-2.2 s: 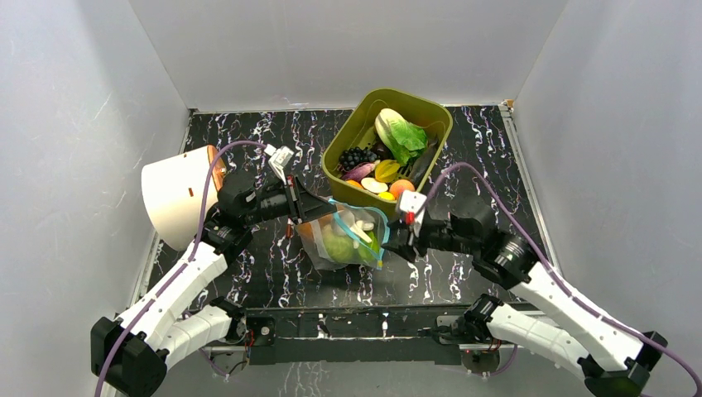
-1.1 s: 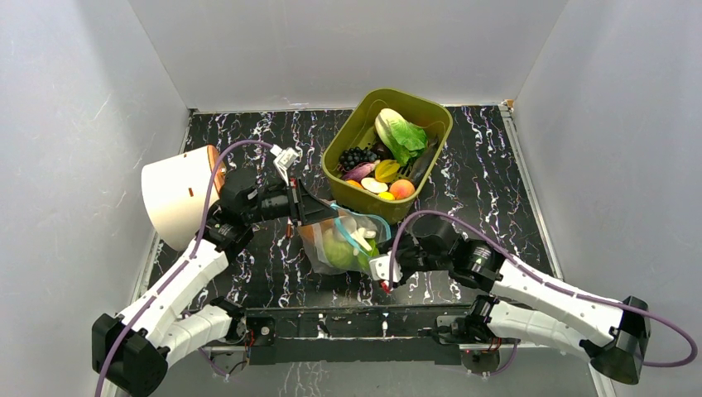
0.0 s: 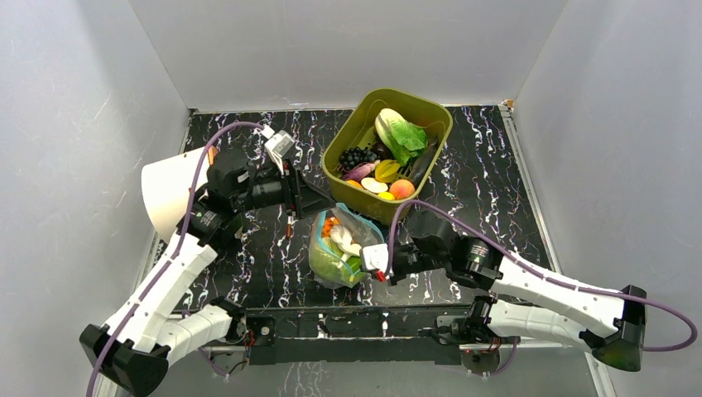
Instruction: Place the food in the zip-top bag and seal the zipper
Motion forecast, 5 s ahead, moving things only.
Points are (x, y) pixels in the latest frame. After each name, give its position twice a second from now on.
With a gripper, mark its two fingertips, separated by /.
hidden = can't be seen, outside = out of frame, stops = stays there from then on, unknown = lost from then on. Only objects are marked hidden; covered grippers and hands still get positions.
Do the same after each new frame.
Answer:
clear zip-top bag with blue zipper and food inside: (342, 247) (319, 247) (318, 243) (318, 240) (318, 237) (318, 246) (320, 265) (322, 264) (326, 264) (338, 266) (346, 267)
robot's left gripper: (327, 196)/(335, 202) (304, 215)/(312, 229) (301, 241)/(307, 247) (303, 252)/(309, 255) (304, 244)/(306, 245) (307, 249)/(307, 249) (309, 255)/(309, 255) (310, 256)/(310, 256) (310, 258)/(310, 258) (306, 257)/(306, 257) (305, 239)/(308, 254)
robot's right gripper: (359, 270)/(359, 270) (325, 250)/(325, 250) (317, 239)/(317, 239) (316, 237)/(316, 237) (314, 236)/(314, 236) (316, 248)/(319, 236) (319, 250)/(318, 228) (311, 260)/(309, 249) (304, 256)/(304, 255) (309, 252)/(309, 252) (332, 244)/(332, 244)

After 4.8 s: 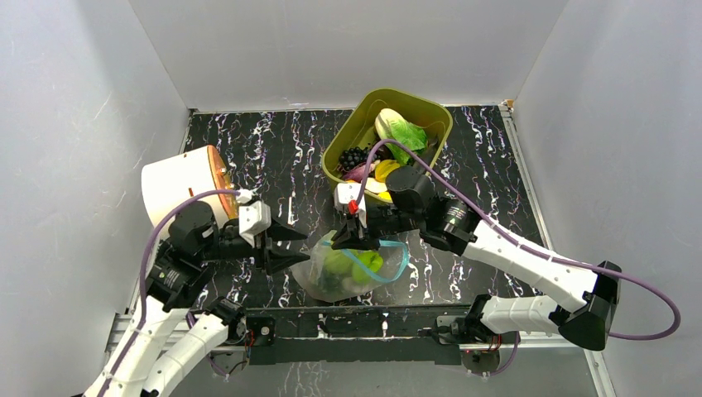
clear zip-top bag with blue zipper and food inside: (347, 267) (342, 267) (339, 266) (342, 266) (350, 266) (349, 267) (350, 264) (351, 261) (342, 260) (333, 259) (327, 255)
robot's left gripper: (309, 237)/(311, 253) (321, 234)/(322, 245) (320, 240)/(320, 240) (320, 236)/(320, 236) (324, 225)/(325, 244) (330, 234)/(330, 241) (328, 234)/(328, 234) (324, 230)/(324, 230) (328, 227)/(327, 248) (327, 239)/(327, 239) (319, 237)/(319, 237)
robot's right gripper: (331, 246)/(331, 245) (323, 245)/(323, 244) (322, 242)/(322, 241) (341, 240)/(341, 240) (344, 246)/(344, 246) (340, 247)/(340, 246) (342, 243)/(342, 242) (355, 244)/(355, 244) (343, 247)/(343, 246) (339, 241)/(339, 240) (356, 240)/(356, 240)

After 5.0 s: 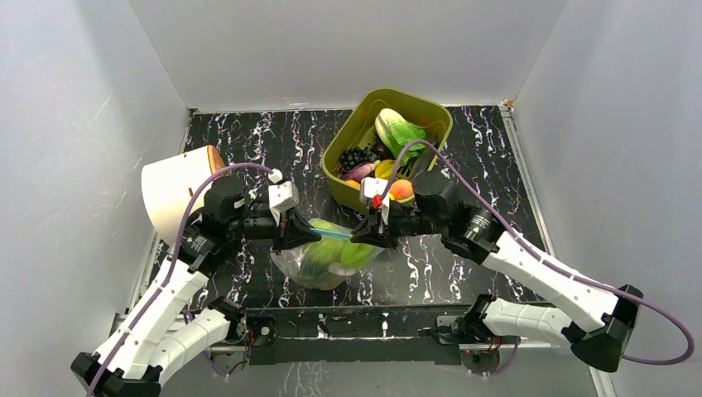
clear zip-top bag with blue zipper and food inside: (327, 254) (325, 255) (326, 253) (333, 247) (340, 244) (343, 241) (310, 208) (298, 166) (297, 131) (295, 136) (294, 138)
robot's left gripper: (321, 236)/(321, 236) (311, 237)/(311, 237) (308, 233)/(308, 233) (309, 227)/(309, 227) (314, 223)/(314, 223) (316, 228)/(316, 228) (309, 179)/(309, 179) (303, 120)/(303, 120) (287, 107)/(287, 107) (298, 109)/(298, 109) (272, 121)/(278, 119)
robot's right gripper: (351, 237)/(351, 237) (374, 242)/(374, 242) (393, 235)/(393, 235) (396, 225)/(396, 225) (405, 228)/(405, 228) (400, 221)/(400, 221) (384, 205)/(400, 190) (382, 215)/(404, 189) (381, 219)/(402, 192) (377, 220)/(399, 193) (374, 221)/(395, 194)

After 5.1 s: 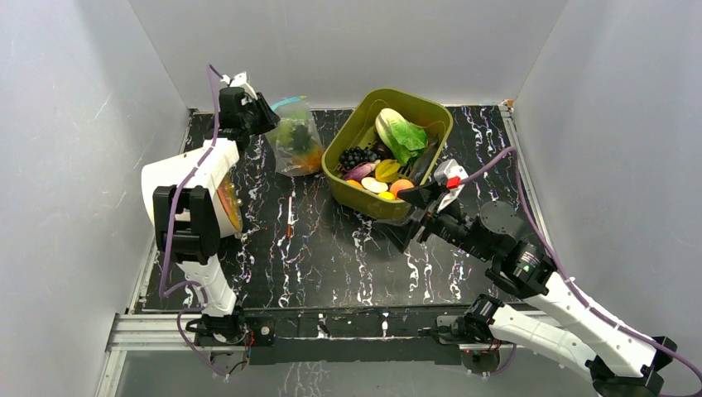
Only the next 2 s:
clear zip-top bag with blue zipper and food inside: (294, 138) (290, 145) (279, 161) stops
robot's left gripper: (275, 120)/(279, 118) (248, 128)/(271, 123) (245, 133)/(274, 126) (268, 167)/(291, 168) (273, 188)/(295, 194)
robot's right gripper: (374, 221)/(396, 194) (372, 221)/(394, 197) (382, 212)/(410, 202) (391, 201)/(421, 199) (400, 197)/(429, 196)

